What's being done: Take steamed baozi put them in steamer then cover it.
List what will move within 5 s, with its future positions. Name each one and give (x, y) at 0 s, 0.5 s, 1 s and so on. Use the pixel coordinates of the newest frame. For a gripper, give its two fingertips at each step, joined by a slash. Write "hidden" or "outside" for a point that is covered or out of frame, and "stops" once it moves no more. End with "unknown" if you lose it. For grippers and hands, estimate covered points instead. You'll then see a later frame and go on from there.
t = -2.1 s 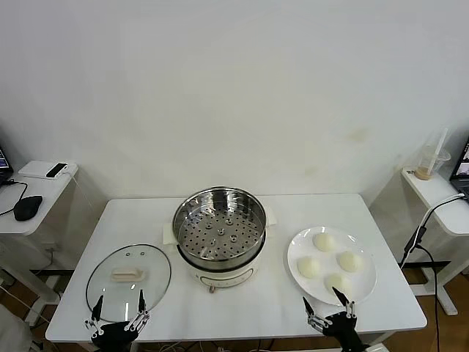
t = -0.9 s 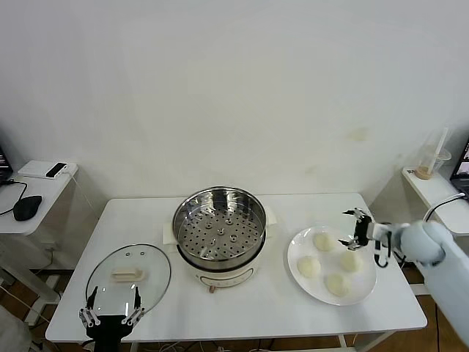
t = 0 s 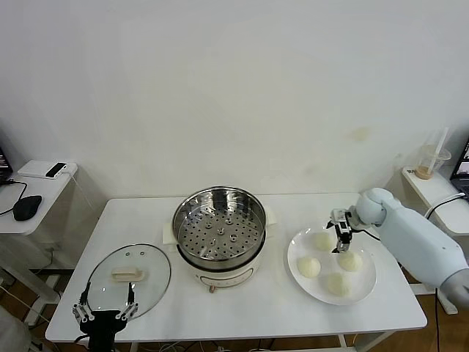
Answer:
white baozi: (324, 241) (324, 241) (326, 238) (310, 206) (286, 181) (236, 186) (224, 200) (215, 205) stops
robot's left gripper: (94, 283)/(133, 284) (92, 282)/(131, 283) (92, 281)/(131, 282) (94, 280)/(132, 281) (90, 281)/(128, 282) (79, 283)/(118, 283) (72, 284)/(112, 283) (71, 285)/(111, 283) (69, 284)/(109, 282) (73, 279)/(113, 278) (77, 275)/(117, 275)
robot's right gripper: (327, 230)/(331, 253) (325, 234)/(328, 251) (326, 229)/(329, 246) (319, 195)/(322, 213) (273, 164)/(278, 184) (226, 183)/(238, 200) (216, 195)/(232, 206) (208, 198)/(226, 207) (208, 190)/(230, 203) (243, 178)/(261, 200) (299, 212)/(311, 239)

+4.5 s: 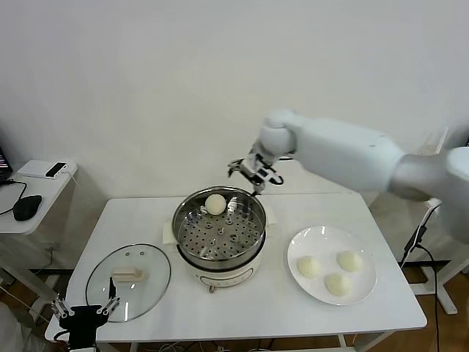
white baozi: (309, 266) (309, 266) (309, 266) (309, 266) (309, 266) (307, 264) (291, 230) (276, 197) (236, 204) (197, 218) (193, 224)
robot's left gripper: (73, 279)/(113, 278) (77, 275)/(117, 275) (75, 276)/(114, 276) (73, 279)/(113, 278) (69, 281)/(108, 280) (69, 280)/(108, 279) (71, 275)/(111, 275) (71, 272)/(111, 272) (66, 271)/(106, 271) (63, 269)/(103, 269) (61, 268)/(102, 268)
robot's right gripper: (243, 178)/(261, 200) (299, 212)/(311, 239) (316, 245)/(326, 272) (315, 251)/(323, 276) (306, 254)/(312, 276) (306, 254)/(311, 271) (315, 223)/(319, 241) (275, 182)/(278, 201) (215, 194)/(217, 213) (197, 211)/(198, 229) (195, 211)/(197, 232)

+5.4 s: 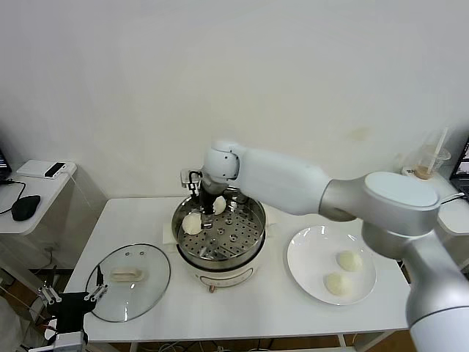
white baozi: (337, 284) (337, 284) (337, 284) (337, 284) (337, 284) (337, 284) (337, 280) (335, 256) (308, 207) (253, 196) (217, 226)
robot's left gripper: (60, 266)/(101, 266) (65, 266)/(106, 266) (69, 269)/(109, 270) (71, 271)/(110, 272) (71, 272)/(110, 272) (71, 271)/(110, 272) (71, 271)/(110, 271) (70, 269)/(110, 270) (66, 268)/(107, 268) (59, 270)/(101, 270) (54, 271)/(96, 271)
robot's right gripper: (200, 201)/(204, 226) (253, 193)/(262, 219) (318, 228)/(330, 255) (338, 260)/(350, 288) (340, 268)/(350, 295) (336, 271)/(344, 295) (336, 272)/(341, 290) (335, 248)/(340, 265) (305, 192)/(309, 210) (242, 187)/(250, 205) (213, 222)/(226, 237)

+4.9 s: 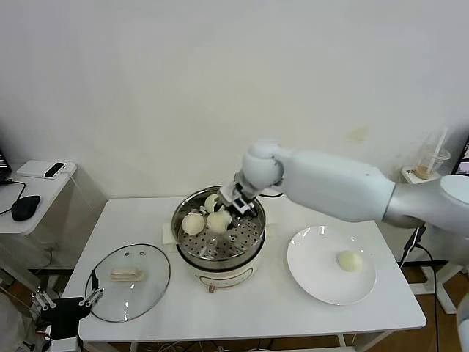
white baozi: (218, 221) (212, 243) stops
white baozi: (350, 261) (350, 261) (350, 261) (350, 261) (350, 261) (350, 261) (350, 261) (350, 261) (350, 261) (351, 254) (333, 222)
robot's right gripper: (215, 217)/(227, 232) (207, 237)/(223, 249) (204, 228)/(228, 244) (223, 193)/(241, 215) (292, 190)/(302, 217) (337, 225)/(344, 251) (353, 237)/(359, 262) (349, 246)/(354, 270) (350, 252)/(354, 271) (351, 248)/(354, 265) (334, 213)/(337, 230)

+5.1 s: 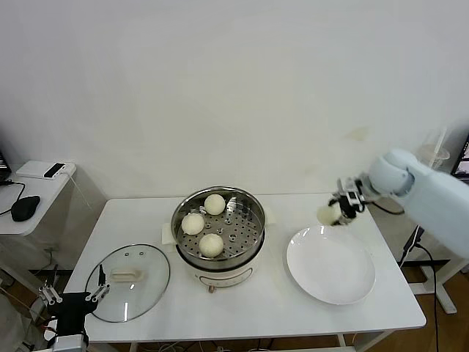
white baozi: (328, 214) (277, 202) (249, 206) (241, 214) (236, 218) stops
robot's left gripper: (61, 265)/(103, 265) (60, 266)/(102, 266) (57, 265)/(99, 265) (55, 265)/(97, 264) (53, 266)/(95, 265) (55, 265)/(97, 264) (67, 263)/(108, 261) (73, 265)/(112, 264) (72, 268)/(107, 277) (92, 264)/(110, 281) (106, 263)/(115, 281)
robot's right gripper: (325, 203)/(328, 221) (271, 183)/(274, 203) (248, 201)/(250, 220) (242, 208)/(244, 226) (238, 205)/(239, 228) (241, 191)/(240, 217) (246, 172)/(235, 198) (287, 168)/(262, 188) (356, 204)/(324, 211) (386, 229)/(351, 232) (391, 244)/(356, 246)

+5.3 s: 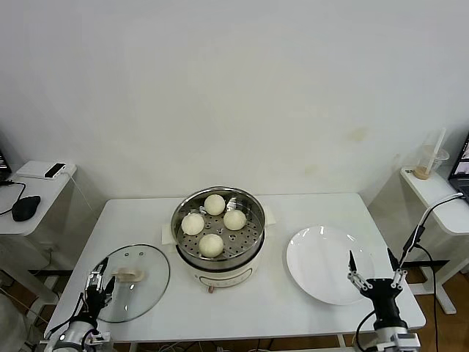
glass lid with cream handle: (128, 282) (127, 282) (127, 281) (121, 277) (119, 271) (116, 255) (114, 239) (157, 224) (184, 219) (201, 221) (218, 223)
robot's left gripper: (108, 259)/(116, 278) (114, 252)/(120, 270) (118, 246)/(124, 262) (119, 250)/(121, 256) (114, 247)/(115, 249) (89, 229)/(90, 231) (106, 212)/(107, 214) (150, 198)/(150, 200) (188, 192)/(189, 194) (211, 194)/(211, 196) (214, 197)/(214, 199)
robot's right gripper: (389, 249)/(354, 250) (388, 255)/(353, 256) (385, 256)/(350, 258) (382, 255)/(347, 257) (374, 250)/(340, 254) (364, 247)/(330, 252) (356, 249)/(323, 255) (343, 249)/(312, 256) (333, 250)/(303, 257) (329, 252)/(299, 259) (326, 252)/(296, 260)

